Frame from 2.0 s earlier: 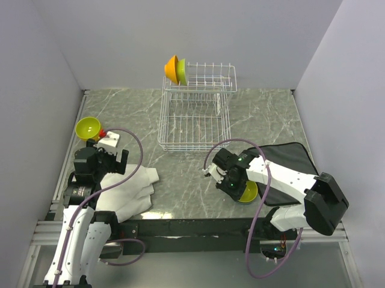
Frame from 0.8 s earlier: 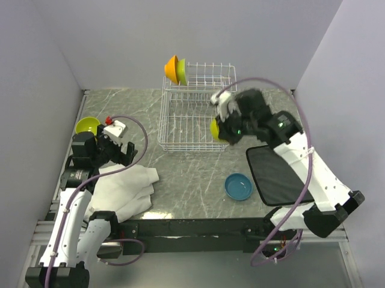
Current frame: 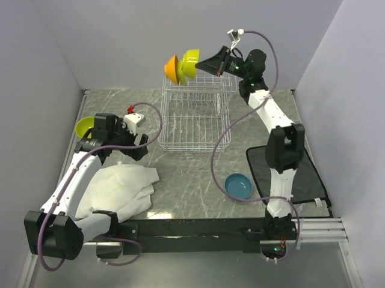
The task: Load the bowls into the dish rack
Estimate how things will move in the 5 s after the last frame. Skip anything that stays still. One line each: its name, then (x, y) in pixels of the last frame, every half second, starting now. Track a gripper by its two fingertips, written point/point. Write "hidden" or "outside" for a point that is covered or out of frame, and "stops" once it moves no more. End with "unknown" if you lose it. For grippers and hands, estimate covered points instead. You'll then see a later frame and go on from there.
lime green bowl: (191, 63) (193, 54) (193, 62) (193, 65) (193, 69) stops
robot's left gripper: (132, 140)/(148, 151) (130, 142)/(146, 153) (130, 140)/(146, 151) (130, 141)/(146, 151) (132, 141)/(147, 151) (134, 140)/(149, 150) (135, 140)/(150, 150) (135, 139)/(150, 149) (130, 136)/(147, 147) (121, 137)/(140, 148) (112, 136)/(132, 146)
robot's right gripper: (196, 65)/(196, 65) (198, 56)/(198, 56) (197, 64)/(197, 64) (197, 67)/(197, 67) (198, 71)/(198, 71) (198, 71)/(198, 71) (198, 71)/(199, 71) (199, 70)/(201, 70) (224, 93)/(234, 86) (226, 180)/(233, 171) (217, 186)/(228, 179)

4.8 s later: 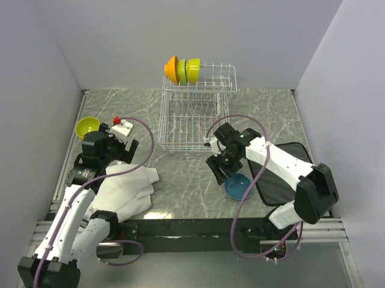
blue bowl: (238, 187) (238, 187) (239, 187) (234, 182) (226, 158) (219, 92) (211, 63) (213, 57) (212, 64) (206, 65) (205, 68)
robot's left gripper: (114, 136)/(134, 147) (109, 138)/(130, 148) (107, 139)/(128, 147) (106, 140)/(127, 148) (110, 135)/(130, 144) (116, 112)/(136, 123) (121, 110)/(139, 120) (122, 112)/(138, 123) (124, 116)/(139, 130) (124, 117)/(139, 132) (130, 118)/(144, 134)
robot's right gripper: (219, 184)/(229, 177) (218, 192)/(229, 188) (221, 191)/(229, 188) (224, 189)/(224, 189) (217, 165)/(217, 165) (212, 77)/(212, 77) (207, 63)/(207, 63) (217, 59)/(217, 59) (215, 66)/(215, 66) (208, 68)/(208, 68) (206, 74)/(206, 74)

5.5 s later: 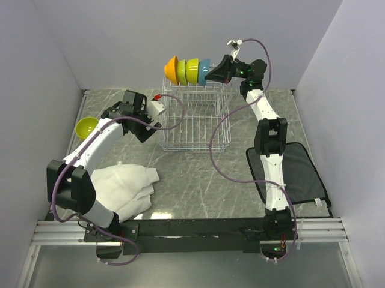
robot's left gripper: (133, 120)/(146, 136) (135, 125)/(147, 141) (136, 125)/(149, 141) (138, 127)/(150, 143) (139, 128)/(151, 144) (143, 130)/(154, 147) (145, 129)/(156, 146) (145, 129)/(156, 146) (144, 127)/(156, 144) (111, 101)/(128, 115) (86, 118)/(105, 129)
robot's right gripper: (204, 78)/(204, 78) (204, 79)/(204, 79) (203, 79)/(203, 79) (204, 78)/(204, 78) (203, 77)/(203, 77) (203, 78)/(203, 78) (202, 79)/(202, 79) (202, 83)/(202, 80) (207, 86)/(205, 79) (216, 67)/(220, 61) (220, 73)/(236, 64)

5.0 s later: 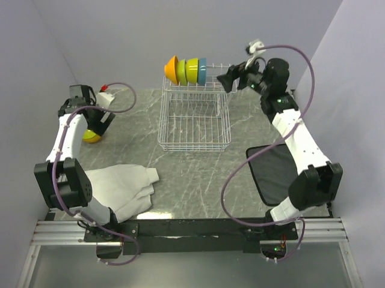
lime green footed bowl: (88, 128) (88, 128) (87, 127) (96, 137) (132, 136) (158, 144) (182, 165) (195, 174) (199, 178) stops
orange bowl: (90, 131) (90, 131) (88, 130) (98, 139) (133, 139) (159, 147) (183, 167) (196, 176) (200, 180) stops
robot's left gripper: (84, 119)/(103, 131) (84, 128)/(99, 138) (92, 134)/(95, 136) (105, 144)/(106, 145) (140, 146)/(141, 147) (161, 158)/(161, 159) (184, 181)/(184, 182) (193, 188)/(193, 189) (201, 184)/(200, 194) (189, 160)/(190, 174) (122, 133)/(137, 140)
robot's right gripper: (218, 76)/(235, 67) (212, 94)/(227, 84) (212, 95)/(227, 85) (212, 96)/(227, 86) (215, 103)/(230, 93) (226, 105)/(243, 98) (245, 116)/(263, 110) (247, 128)/(264, 118) (249, 131)/(265, 119) (246, 136)/(260, 120) (219, 184)/(216, 165)

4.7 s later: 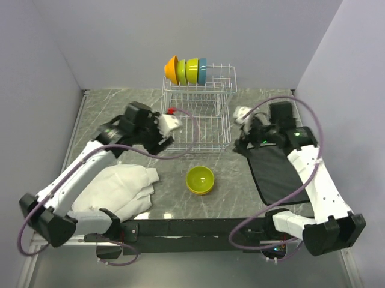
lime green footed bowl: (200, 179) (200, 179) (200, 179) (200, 177) (195, 162) (188, 140) (208, 71) (217, 58) (218, 60) (216, 64) (215, 65)
robot's left gripper: (159, 134)/(167, 149) (115, 134)/(132, 139) (111, 137)/(131, 141) (112, 139)/(132, 143) (112, 139)/(131, 143) (113, 136)/(132, 140) (120, 126)/(137, 130) (122, 126)/(138, 131) (119, 128)/(135, 134) (117, 130)/(133, 137) (119, 131)/(135, 139)
robot's right gripper: (233, 149)/(240, 130) (215, 186)/(211, 170) (212, 190)/(207, 182) (210, 187)/(208, 185) (208, 184)/(208, 184) (195, 164)/(195, 164) (209, 73)/(209, 73) (222, 57)/(222, 57) (224, 55)/(224, 55) (222, 62)/(222, 62) (222, 61)/(222, 61)

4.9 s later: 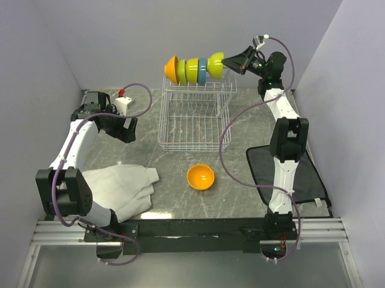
robot's left gripper: (119, 130)/(135, 139) (126, 133)/(141, 142) (128, 134)/(142, 144) (131, 135)/(145, 147) (133, 136)/(146, 147) (133, 136)/(147, 147) (130, 127)/(145, 138) (116, 132)/(135, 142) (103, 143)/(124, 150) (102, 146)/(123, 152) (103, 146)/(124, 152)
robot's right gripper: (222, 61)/(222, 61) (220, 60)/(220, 60) (220, 62)/(220, 62) (222, 67)/(222, 67) (222, 66)/(222, 68) (233, 69)/(232, 73) (240, 73)/(249, 72) (209, 157)/(215, 137) (209, 188)/(205, 181) (209, 191)/(205, 185) (206, 186)/(206, 186)

